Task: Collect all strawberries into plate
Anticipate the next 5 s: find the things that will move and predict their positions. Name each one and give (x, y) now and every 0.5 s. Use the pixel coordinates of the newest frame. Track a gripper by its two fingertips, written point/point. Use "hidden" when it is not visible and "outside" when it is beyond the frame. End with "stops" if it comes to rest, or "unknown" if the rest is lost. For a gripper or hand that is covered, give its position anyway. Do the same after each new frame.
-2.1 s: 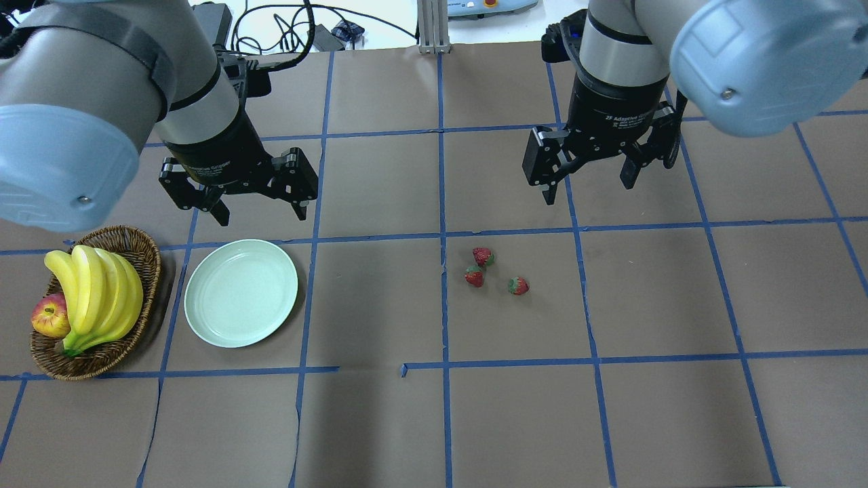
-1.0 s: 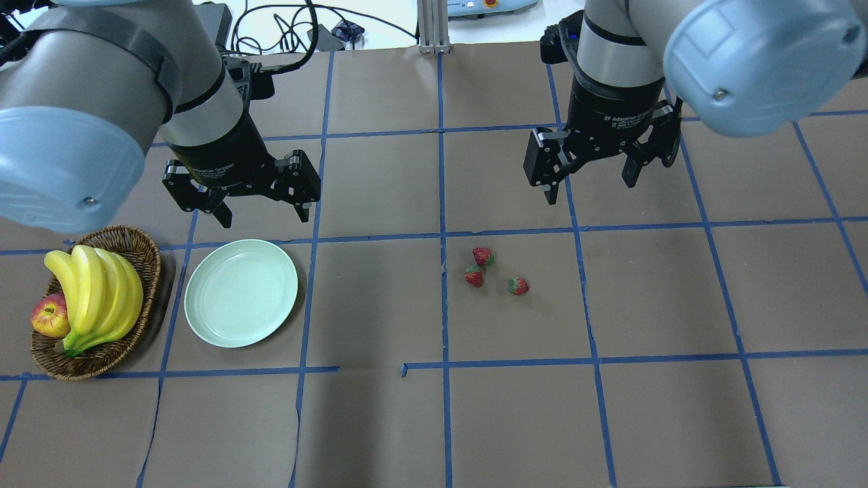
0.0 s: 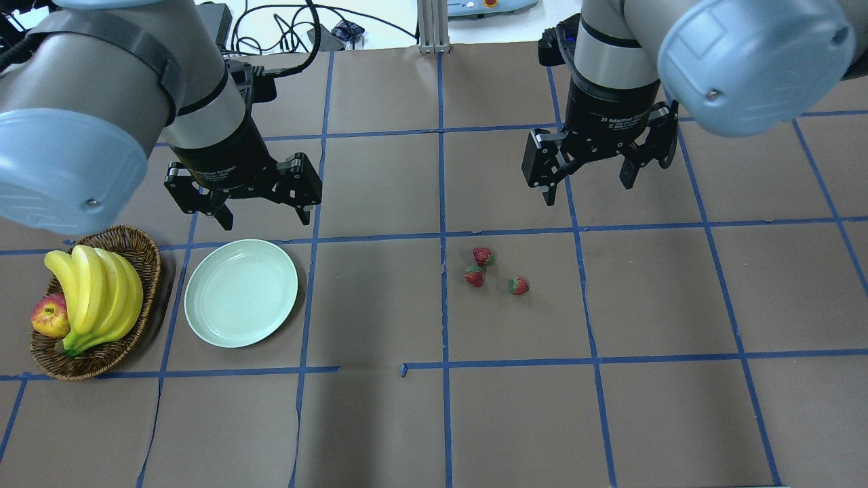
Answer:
red strawberry: (518, 286) (518, 286) (518, 286) (518, 286) (518, 286) (518, 286) (518, 286) (521, 285) (526, 281) (528, 259) (505, 242)
robot's left gripper: (234, 225)/(304, 219) (234, 225)/(304, 219) (235, 227)/(305, 221) (239, 230)/(309, 225) (241, 231)/(311, 226) (241, 232)/(311, 226) (242, 232)/(311, 227) (242, 235)/(312, 229) (243, 240)/(312, 234) (243, 240)/(312, 235) (226, 236)/(297, 233)
robot's right gripper: (551, 200)/(622, 185) (549, 216)/(618, 201) (536, 229)/(600, 216) (524, 262)/(580, 251) (512, 288)/(564, 279) (508, 289)/(556, 280) (505, 289)/(553, 280) (505, 286)/(549, 278) (518, 286)/(538, 282) (522, 269)/(540, 266) (498, 222)/(517, 219)

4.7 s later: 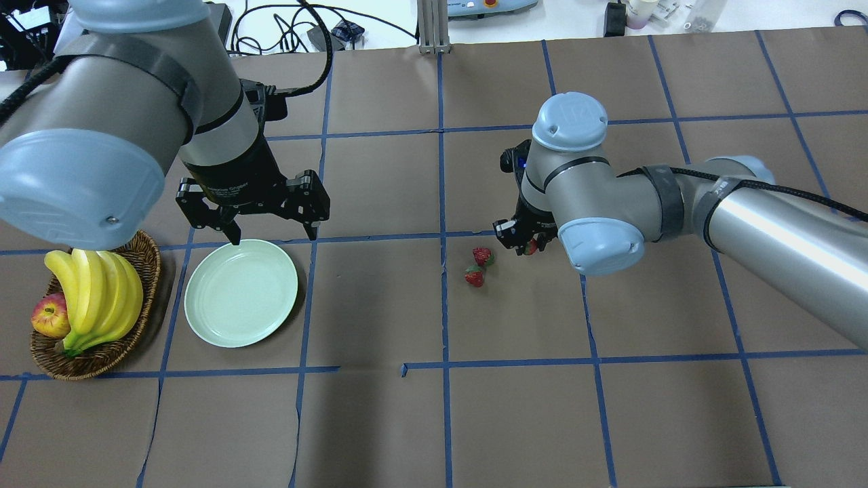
red strawberry: (529, 245) (486, 239) (443, 234) (419, 250) (406, 261) (386, 285) (374, 301) stops
robot's left gripper: (241, 239)/(310, 234) (218, 233)/(290, 231) (211, 229)/(284, 227) (210, 228)/(283, 226) (209, 228)/(282, 226) (209, 230)/(282, 228) (209, 232)/(283, 230) (212, 234)/(284, 233) stops
robot's right gripper: (519, 248)/(538, 244) (477, 219)/(496, 216) (435, 238)/(454, 235) (407, 254)/(425, 251) (398, 266)/(416, 262) (387, 267)/(431, 258) (426, 241)/(476, 229) (480, 220)/(532, 214) (468, 221)/(517, 237) (468, 230)/(511, 252) (470, 236)/(510, 260)

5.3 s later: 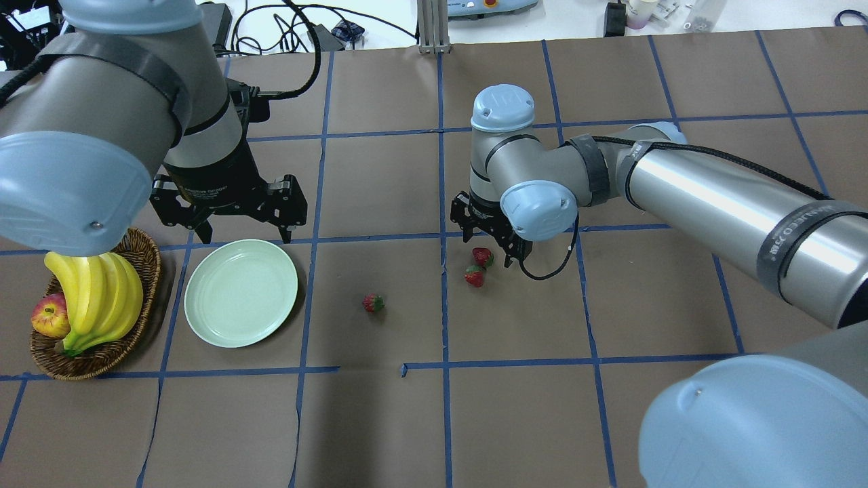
red strawberry: (483, 256) (483, 256) (486, 257) (492, 250) (487, 210) (435, 225) (401, 252) (395, 266) (389, 268) (382, 268) (381, 268)
robot's right gripper: (471, 239)/(509, 262) (473, 247)/(505, 267) (478, 252)/(500, 266) (488, 247)/(502, 256) (489, 203)/(505, 212) (424, 217)/(440, 225) (396, 252)/(411, 258) (392, 260)/(415, 270) (390, 248)/(435, 265) (429, 244)/(479, 252) (461, 273)/(511, 269)

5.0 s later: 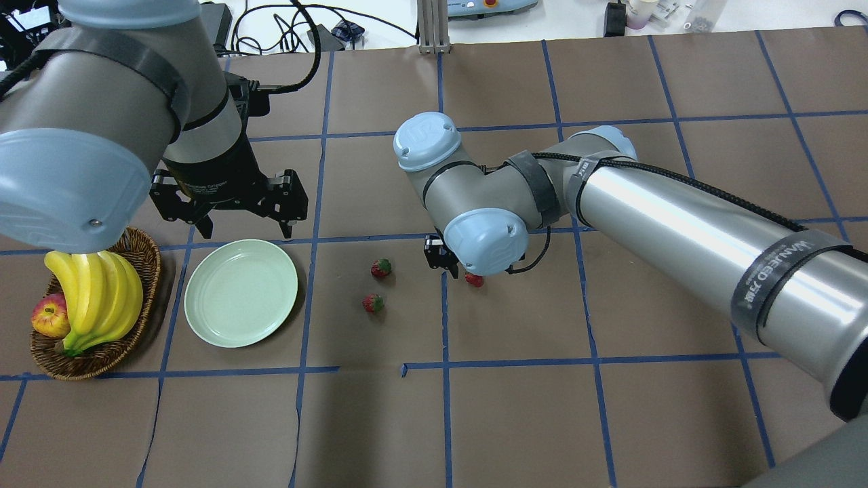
red strawberry: (473, 277) hidden hidden hidden hidden hidden hidden hidden (423, 274) stops
robot's right gripper: (460, 273)/(510, 269) (464, 289)/(513, 280) (459, 281)/(505, 272) (467, 278)/(497, 272) (469, 279)/(495, 274) (472, 269)/(489, 266) (438, 235)/(456, 234) (411, 258)/(428, 258) (411, 270)/(432, 270) (404, 261)/(455, 260) (481, 237)/(537, 226)

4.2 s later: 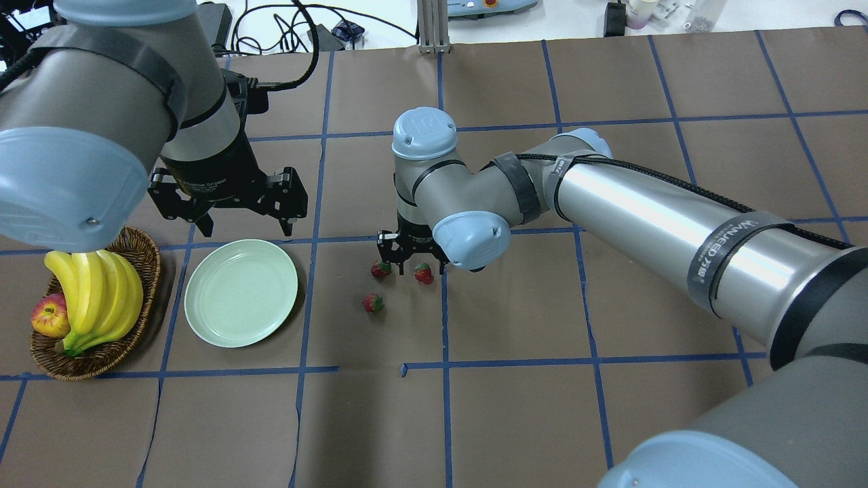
robot's left gripper: (214, 231)/(287, 230) (214, 231)/(287, 229) (223, 229)/(294, 226) (253, 219)/(320, 215) (297, 212)/(357, 206) (316, 213)/(372, 208) (335, 226)/(385, 223) (348, 235)/(395, 225) (362, 248)/(406, 233) (368, 256)/(408, 241) (366, 264)/(406, 250)
robot's right gripper: (406, 270)/(440, 270) (420, 255)/(472, 251) (510, 224)/(569, 212) (574, 191)/(641, 173) (574, 163)/(645, 149) (577, 162)/(650, 153) (577, 173)/(648, 164) (575, 188)/(644, 178) (575, 191)/(644, 182) (573, 196)/(642, 187) (573, 200)/(641, 191)

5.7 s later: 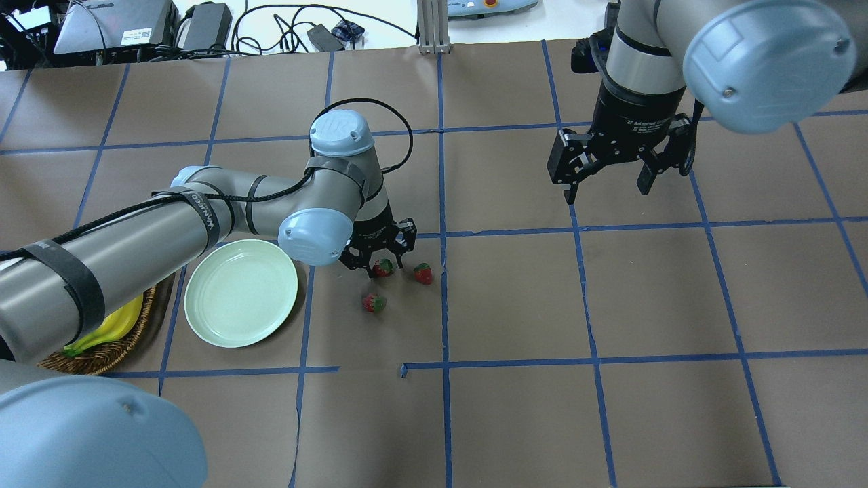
red strawberry: (382, 268) (380, 261) (334, 247) (272, 251) (259, 268) (248, 286) stops
robot's left gripper: (369, 273)/(401, 262) (372, 268)/(390, 262) (326, 251)/(346, 249) (265, 254)/(285, 255) (221, 274)/(242, 276) (206, 268)/(254, 272) (228, 243)/(279, 252) (298, 250)/(350, 250) (343, 288)/(391, 269) (346, 309)/(387, 283) (351, 309)/(389, 283)

